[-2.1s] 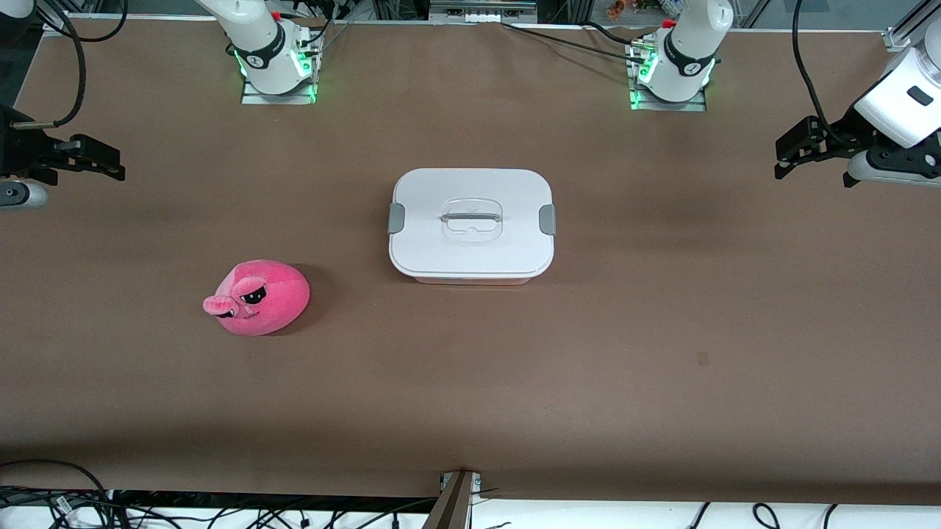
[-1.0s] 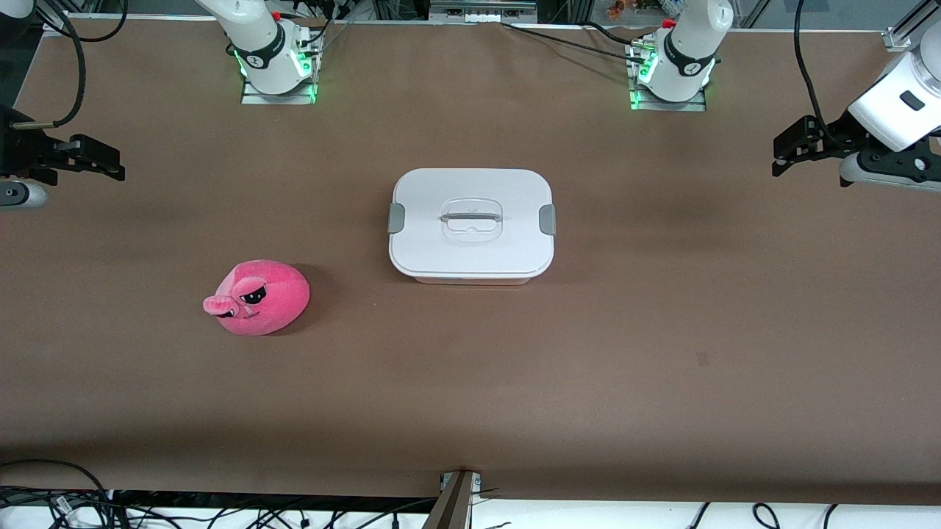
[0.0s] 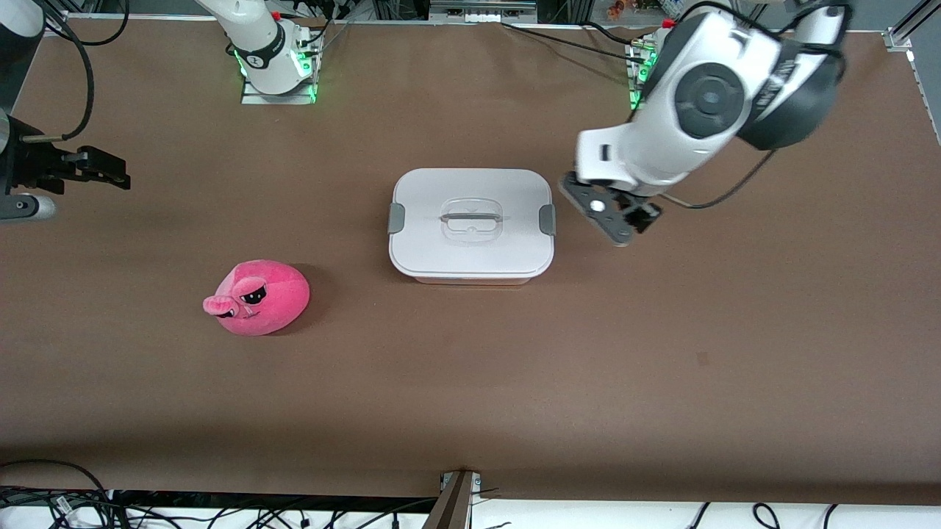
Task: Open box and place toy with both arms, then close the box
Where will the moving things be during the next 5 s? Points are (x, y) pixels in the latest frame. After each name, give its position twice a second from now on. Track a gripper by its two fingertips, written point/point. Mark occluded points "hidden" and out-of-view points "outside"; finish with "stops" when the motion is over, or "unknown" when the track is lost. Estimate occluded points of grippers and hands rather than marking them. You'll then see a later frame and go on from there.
white box lid with handle: (472, 222) (472, 222) (472, 222) (472, 222) (472, 222) (468, 223) (476, 216) (518, 219) (589, 247) (647, 265) (675, 270)
pink plush toy: (259, 297) (259, 297) (259, 297) (259, 297) (259, 297) (263, 302) (270, 303) (280, 296) (313, 251) (367, 225) (393, 221)
robot's left gripper: (585, 183)/(620, 220) (500, 169)/(520, 212) (468, 191)/(476, 232) (469, 199)/(472, 230) (470, 215)/(470, 218) (466, 213)/(467, 216) (470, 200)/(471, 203) (510, 199)/(510, 203) (586, 230)/(587, 234) (645, 249)/(646, 253) (671, 253)/(672, 257)
robot's right gripper: (65, 188)/(125, 184) (99, 223)/(155, 218) (143, 246)/(194, 238) (179, 277)/(223, 262) (205, 293)/(245, 276) (219, 311)/(258, 295) (243, 309)/(257, 302) (258, 302)/(262, 300) (298, 246)/(301, 243) (370, 207)/(372, 203) (400, 203)/(401, 200)

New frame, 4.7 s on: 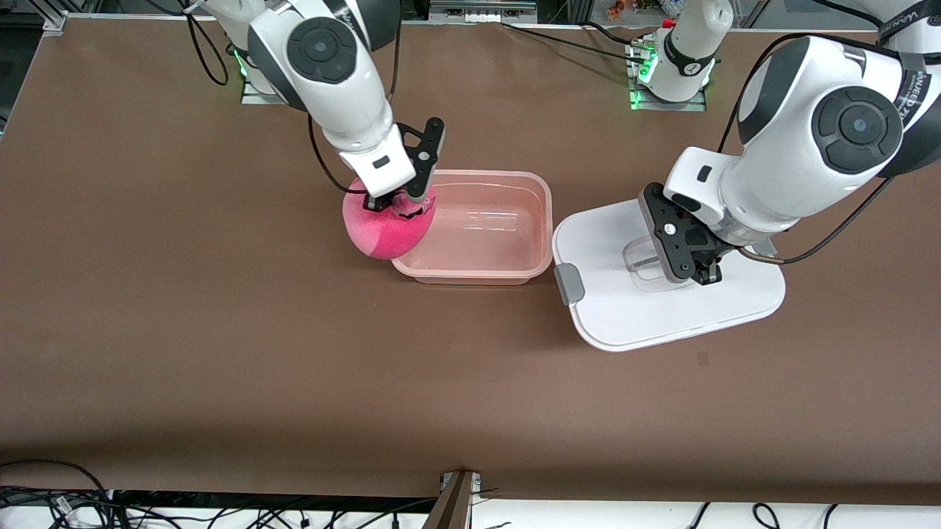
white box lid with handle: (669, 270) (680, 269) (686, 269) (668, 264) (572, 247) (493, 233) (477, 227) stops
pink plush toy: (388, 219) (399, 222) (441, 236) (460, 232) hidden hidden hidden hidden hidden hidden hidden
robot's left gripper: (669, 255)/(670, 259) (682, 257)/(683, 261) (687, 258)/(689, 262) (673, 253)/(674, 257) (562, 220)/(563, 224) (482, 219)/(482, 223) (476, 218)/(477, 221) stops
robot's right gripper: (394, 198)/(395, 195) (411, 208)/(412, 204) (434, 222)/(451, 200) (336, 252)/(383, 223) (191, 261)/(245, 246) (84, 241)/(148, 236) (44, 197)/(111, 197) (46, 180)/(108, 182) (53, 179)/(114, 178) stops

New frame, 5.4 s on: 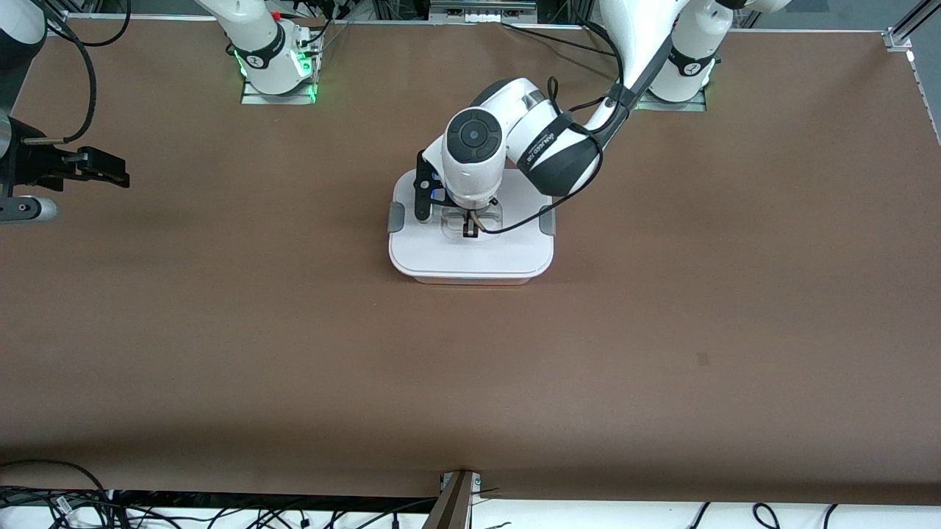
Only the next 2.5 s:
robot's left gripper: (471, 210)/(471, 221) (516, 190)/(522, 234) (604, 195)/(629, 244) (724, 198)/(785, 222) (763, 188)/(822, 198) (767, 183)/(827, 193)

